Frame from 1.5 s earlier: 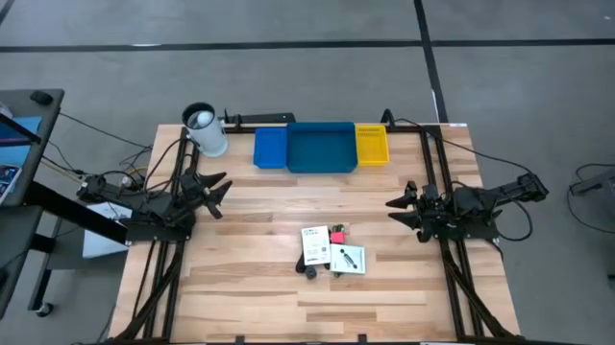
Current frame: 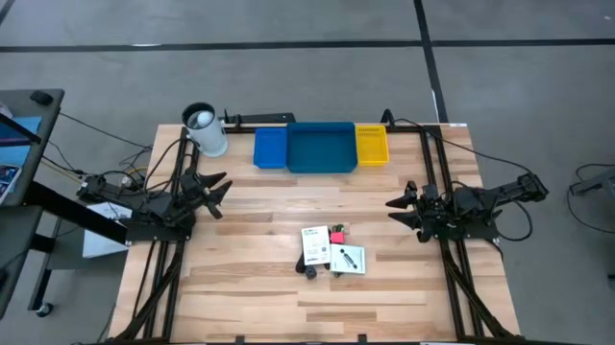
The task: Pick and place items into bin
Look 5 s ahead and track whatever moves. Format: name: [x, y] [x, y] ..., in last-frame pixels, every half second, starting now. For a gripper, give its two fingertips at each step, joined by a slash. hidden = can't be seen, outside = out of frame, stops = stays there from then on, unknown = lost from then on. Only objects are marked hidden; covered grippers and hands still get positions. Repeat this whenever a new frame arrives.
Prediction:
robot's right gripper: [387, 215]/[385, 205] [387, 215]/[385, 205] [388, 214]/[385, 205] [394, 189]/[392, 181] [391, 180]/[393, 168] [374, 208]/[375, 198] [367, 231]/[368, 222] [370, 252]/[372, 237] [383, 268]/[385, 252] [383, 280]/[386, 264] [378, 277]/[382, 262]

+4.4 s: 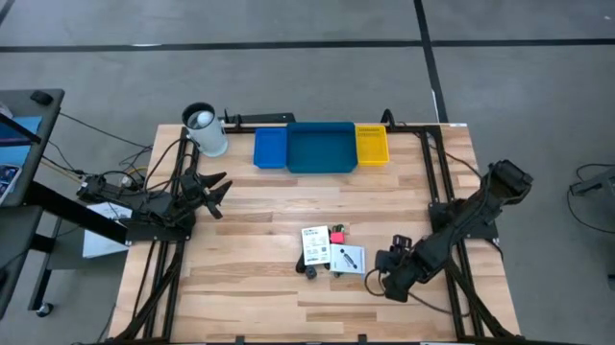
robot's right gripper: [385, 279]/[388, 263] [379, 278]/[383, 262] [371, 280]/[375, 265] [377, 284]/[380, 269] [379, 265]/[380, 249] [376, 238]/[374, 222] [378, 199]/[378, 184] [360, 171]/[363, 155] [369, 193]/[370, 178] [364, 219]/[360, 203] [360, 224]/[356, 209]

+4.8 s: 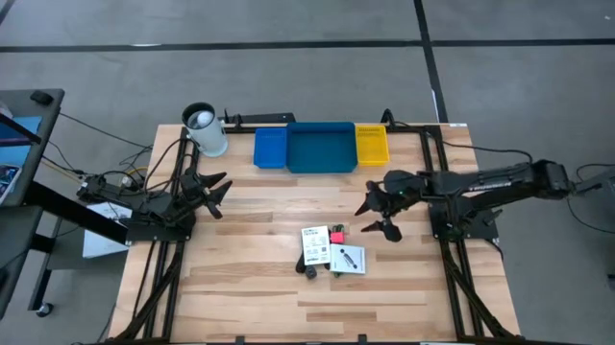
robot's right gripper: [360, 231]/[355, 216] [362, 219]/[358, 204] [365, 207]/[363, 193] [360, 215]/[357, 201] [351, 218]/[349, 204] [347, 229]/[346, 215] [350, 233]/[350, 219] stops

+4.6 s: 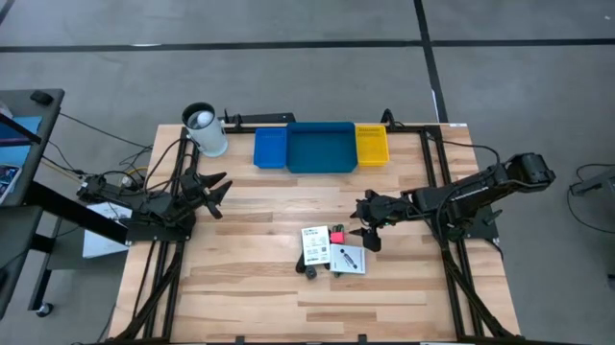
robot's right gripper: [349, 233]/[350, 218] [348, 237]/[349, 222] [349, 236]/[350, 221] [344, 241]/[344, 225] [343, 241]/[342, 226] [343, 242]/[342, 227] [343, 241]/[342, 226] [343, 241]/[342, 226] [342, 245]/[340, 230] [339, 244]/[338, 229] [339, 241]/[338, 232]

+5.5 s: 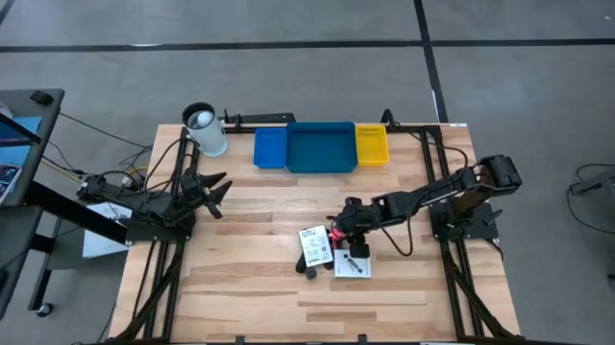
red cube: [336, 234] [345, 225] hidden hidden [382, 131] [382, 132] [381, 135] [379, 141] hidden [377, 144] [377, 144]
robot's right gripper: [341, 238]/[340, 230] [349, 228]/[349, 219] [364, 187]/[367, 178] [377, 143]/[383, 136] [378, 136]/[385, 130] [378, 136]/[385, 129] [376, 134]/[384, 127] [372, 152]/[378, 144] [348, 202]/[349, 192] [346, 218]/[348, 210] [343, 214]/[348, 209]

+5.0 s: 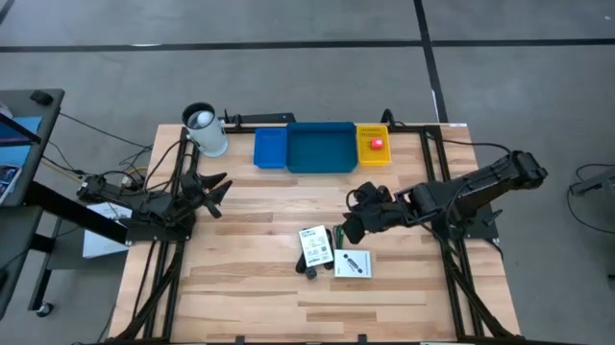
robot's left gripper: [227, 174]/[232, 181] [225, 172]/[229, 176] [239, 195]/[240, 202] [254, 214]/[255, 220] [276, 230]/[278, 237] [291, 271]/[292, 278] [297, 294]/[298, 300] [291, 293]/[290, 299] [294, 273]/[293, 280] [291, 287]/[291, 296] [298, 270]/[303, 282]
robot's right gripper: [343, 214]/[348, 209] [348, 191]/[354, 186] [367, 169]/[375, 164] [393, 156]/[401, 151] [403, 151]/[410, 145] [409, 146]/[417, 141] [418, 146]/[425, 140] [413, 151]/[420, 146] stops

